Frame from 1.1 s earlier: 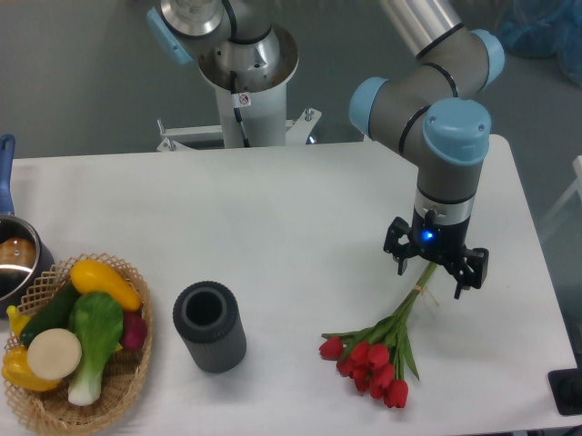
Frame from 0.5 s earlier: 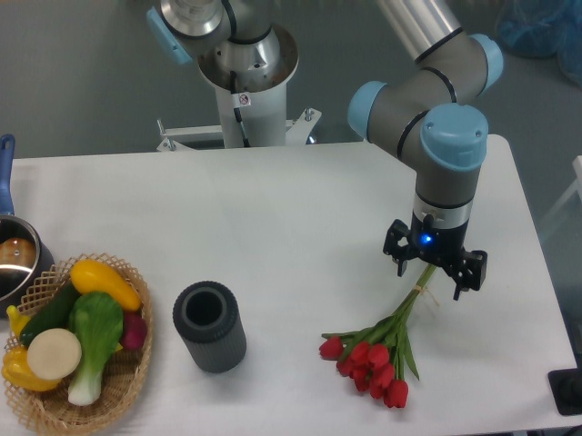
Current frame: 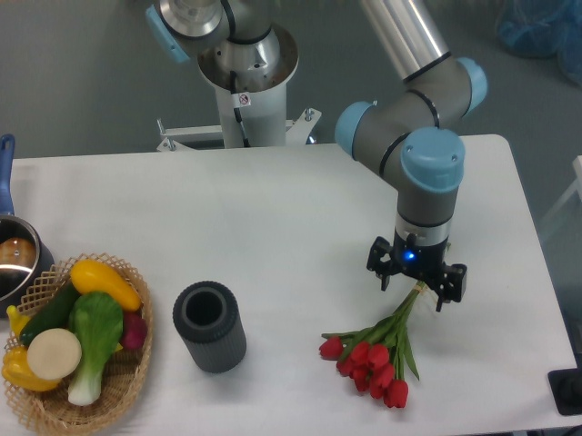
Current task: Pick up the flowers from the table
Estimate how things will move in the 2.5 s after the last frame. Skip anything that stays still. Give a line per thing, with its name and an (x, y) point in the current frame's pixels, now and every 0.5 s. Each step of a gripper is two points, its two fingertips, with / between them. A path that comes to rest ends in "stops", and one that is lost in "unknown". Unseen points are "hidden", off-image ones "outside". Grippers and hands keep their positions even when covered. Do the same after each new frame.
red tulip bouquet: (383, 342) (383, 342) (383, 342) (379, 339) (398, 335) (421, 332)
gripper: (440, 304)/(389, 286) (418, 322)/(371, 301) (406, 336)/(361, 313) (383, 329)/(383, 329) (412, 323)/(412, 323) (428, 317)/(428, 317)

